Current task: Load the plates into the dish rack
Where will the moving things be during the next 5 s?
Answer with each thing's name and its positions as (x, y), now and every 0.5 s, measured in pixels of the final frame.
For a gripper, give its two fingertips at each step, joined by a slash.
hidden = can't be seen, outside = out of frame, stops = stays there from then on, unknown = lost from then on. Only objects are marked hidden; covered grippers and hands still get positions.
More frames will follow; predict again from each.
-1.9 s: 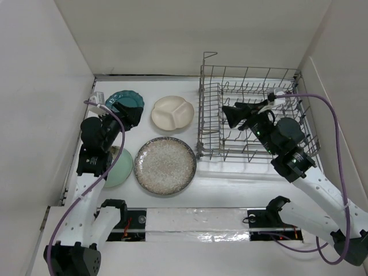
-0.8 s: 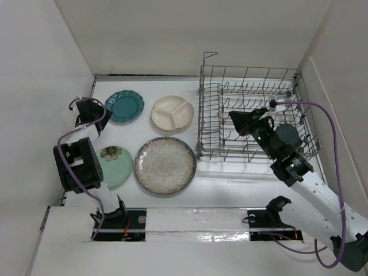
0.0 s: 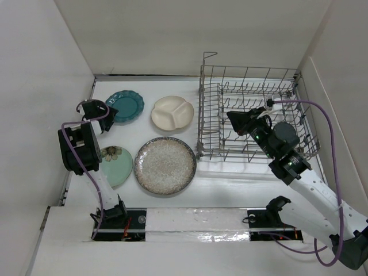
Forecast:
teal scalloped plate: (125, 106) (127, 104) (126, 106) (123, 106) (121, 107) (121, 107) (126, 106) (131, 102) (135, 101) (140, 94) (171, 70)
robot's left gripper: (113, 121)/(118, 111) (116, 117)/(119, 112) (116, 119)/(117, 116) (109, 111)/(110, 109) (106, 110)/(107, 108) (104, 109)/(106, 107) (107, 106)/(108, 105) (111, 102)/(112, 101) (113, 100)/(114, 99) (112, 98)/(113, 97) (100, 104)/(112, 97)
robot's right gripper: (227, 112)/(229, 111) (228, 112)/(229, 112) (227, 113)/(228, 112) (213, 117)/(214, 117) (200, 120)/(202, 120) (180, 118)/(184, 115) (153, 107)/(163, 101) (147, 104)/(157, 99) (144, 108)/(151, 104) (150, 102)/(151, 102) (158, 88)/(158, 88)

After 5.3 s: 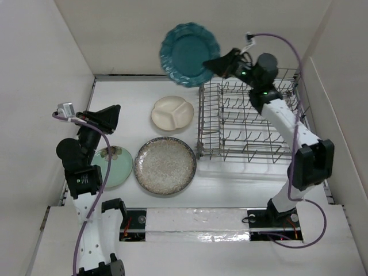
teal scalloped plate: (190, 55) (279, 62) (307, 87) (305, 104) (300, 115) (297, 124) stops
robot's left gripper: (115, 105)/(118, 104) (146, 127)/(147, 127) (150, 131)/(151, 132) (149, 133)/(150, 133) (149, 133)/(150, 133) (147, 132)/(149, 133) (144, 128)/(146, 129) (131, 111)/(132, 112) (117, 101)/(121, 102) (116, 107)/(121, 107) (118, 109)/(124, 109)
robot's right gripper: (205, 61)/(206, 61) (307, 76)/(309, 78) (320, 97)/(323, 98) (315, 108)/(318, 109) (305, 120)/(308, 120) (302, 113)/(320, 118) (275, 80)/(275, 80) (169, 148)/(169, 148) (125, 146)/(125, 146) (118, 147)/(124, 143) (122, 154)/(128, 150)

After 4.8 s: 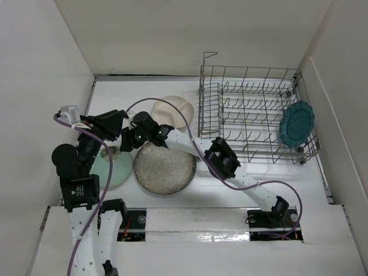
mint green flower plate: (112, 167) (111, 168) (109, 175) (110, 177) (105, 164) (149, 128) (215, 81) (274, 98) (288, 106) (300, 101) (290, 119)
robot's left gripper: (117, 109)/(123, 109) (119, 109)/(124, 109) (118, 110)/(124, 110) (117, 109)/(123, 109) (116, 106)/(121, 106) (116, 102)/(122, 103) (130, 110)/(134, 111) (144, 124)/(145, 125) (155, 134)/(156, 134) stops
robot's right gripper: (121, 150)/(127, 146) (120, 157)/(125, 154) (122, 161)/(122, 160) (119, 162)/(119, 162) (111, 139)/(111, 139) (145, 113)/(145, 113) (237, 76)/(237, 76) (296, 97)/(296, 97) (309, 100)/(309, 100) (320, 92)/(320, 92) (304, 106)/(304, 106)

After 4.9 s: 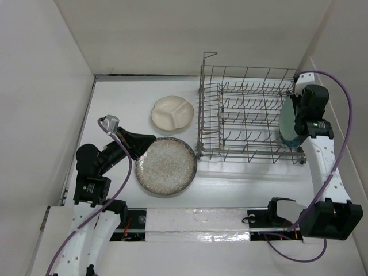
mint green flower plate: (291, 117) (286, 124) stops
cream divided plate: (173, 113) (173, 113) (173, 113) (173, 113) (173, 113) (173, 113) (176, 111) (165, 110) (158, 110) (156, 105) (155, 94)
robot's left gripper: (155, 135)/(156, 136) (153, 134)/(155, 135) (149, 129)/(152, 130) (148, 117)/(149, 116) (145, 116)/(153, 113) (152, 123)/(160, 119) (158, 117)/(160, 116) (149, 113)/(151, 112) (139, 115)/(141, 113) (136, 108)/(138, 107) (135, 100)/(137, 99)
robot's right gripper: (307, 104)/(307, 104) (291, 110)/(296, 109) (284, 76)/(286, 76) (236, 107)/(236, 107) (219, 126)/(222, 125) (218, 127)/(220, 126) (218, 128)/(220, 126) (217, 128)/(219, 127) (205, 132)/(211, 128) (189, 116)/(198, 109) (179, 105)/(190, 98)

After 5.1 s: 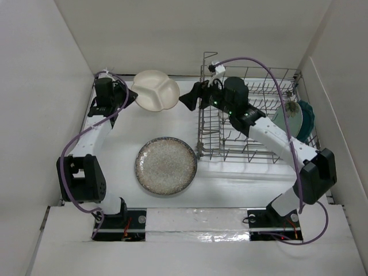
cream divided plate: (155, 91) (158, 83) (162, 78) (167, 83) (181, 75) (235, 76) (278, 96) (281, 113) (274, 114) (273, 113) (268, 117)
robot's left gripper: (134, 95)/(136, 93) (135, 81)/(137, 80) (139, 80)/(141, 78) (139, 84)/(142, 82) (137, 81)/(143, 79) (143, 104)/(148, 103) (145, 122)/(151, 124) (149, 130)/(156, 132) stops
robot's right gripper: (179, 98)/(191, 92) (177, 87)/(189, 83) (172, 88)/(179, 85) (178, 91)/(180, 90) (189, 82)/(191, 83) (244, 84)/(247, 85) (291, 107)/(295, 110) (292, 122)/(297, 124) (284, 119)/(289, 120) (284, 117)/(289, 118) (278, 120)/(283, 120)

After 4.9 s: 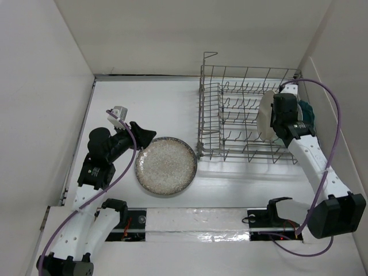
large speckled plate: (166, 166) (166, 166) (166, 166) (166, 166) (166, 166) (164, 163) (151, 142) (149, 138) stops
robot's left gripper: (148, 130)/(155, 131) (148, 130)/(155, 131) (148, 132)/(152, 132) (145, 139)/(147, 139) (141, 145)/(149, 142) (131, 138)/(140, 133) (122, 129)/(129, 124) (121, 126)/(129, 121) (124, 134)/(132, 127) (120, 150)/(127, 139) (126, 156)/(132, 147)
robot's right gripper: (278, 119)/(283, 119) (274, 121)/(281, 121) (267, 105)/(272, 105) (188, 152)/(188, 152) (193, 193)/(193, 193) (179, 191)/(181, 189) (160, 167)/(162, 165) (150, 147)/(157, 141) (160, 127)/(169, 122) (159, 143)/(167, 133) (174, 145)/(182, 134)

